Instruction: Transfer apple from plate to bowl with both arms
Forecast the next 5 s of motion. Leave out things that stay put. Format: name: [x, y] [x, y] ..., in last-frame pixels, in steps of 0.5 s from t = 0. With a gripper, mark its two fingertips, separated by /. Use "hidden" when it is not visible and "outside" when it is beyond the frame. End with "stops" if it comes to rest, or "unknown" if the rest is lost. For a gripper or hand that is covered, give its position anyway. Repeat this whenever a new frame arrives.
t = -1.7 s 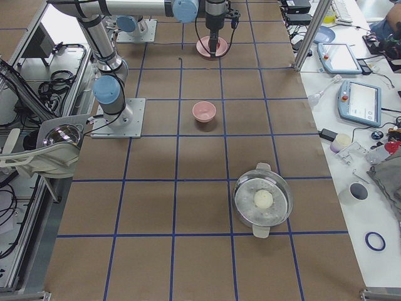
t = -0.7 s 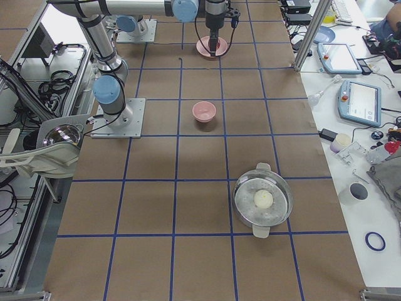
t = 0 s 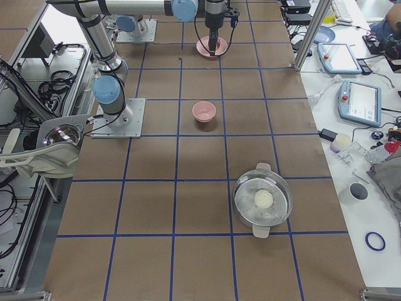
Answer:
pink bowl: [204, 112] [204, 112] [204, 112] [204, 112] [204, 112] [204, 112] [204, 112] [204, 110] [203, 108] [204, 95] [205, 77]
left gripper: [212, 56]/[212, 53] [212, 56]/[212, 53] [212, 55]/[212, 53] [214, 64]/[215, 62] [218, 82]/[222, 79] [217, 100]/[221, 98] [211, 119]/[216, 117] [207, 123]/[212, 122] [205, 119]/[210, 118] [205, 106]/[209, 106] [206, 89]/[209, 89]
right gripper: outside outside outside outside outside outside [217, 24]/[217, 19] [217, 30]/[217, 25] [218, 40]/[218, 34] [217, 44]/[217, 38] [216, 45]/[216, 40]

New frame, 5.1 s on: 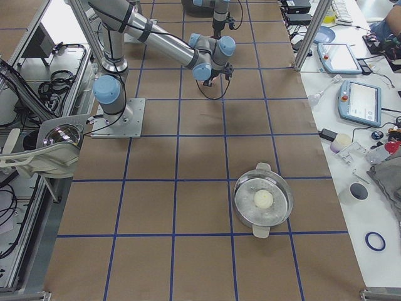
pink bowl: [206, 73] [206, 78] [206, 82] stops
red and yellow apple: hidden hidden [219, 32] hidden hidden hidden [206, 73] [206, 76] [206, 80] stops
left gripper: [206, 85]/[209, 85] [205, 88]/[209, 87] [206, 90]/[209, 89] [216, 85]/[219, 82] [223, 87]/[226, 84] [223, 90]/[227, 86] stops
right gripper: [216, 46]/[216, 40] [220, 41]/[220, 35] [224, 36]/[223, 30] [223, 32]/[222, 27] [218, 42]/[218, 37] [215, 58]/[214, 53] [211, 76]/[210, 70] [211, 80]/[210, 75] [211, 84]/[210, 78] [212, 76]/[211, 70] [213, 63]/[212, 58]

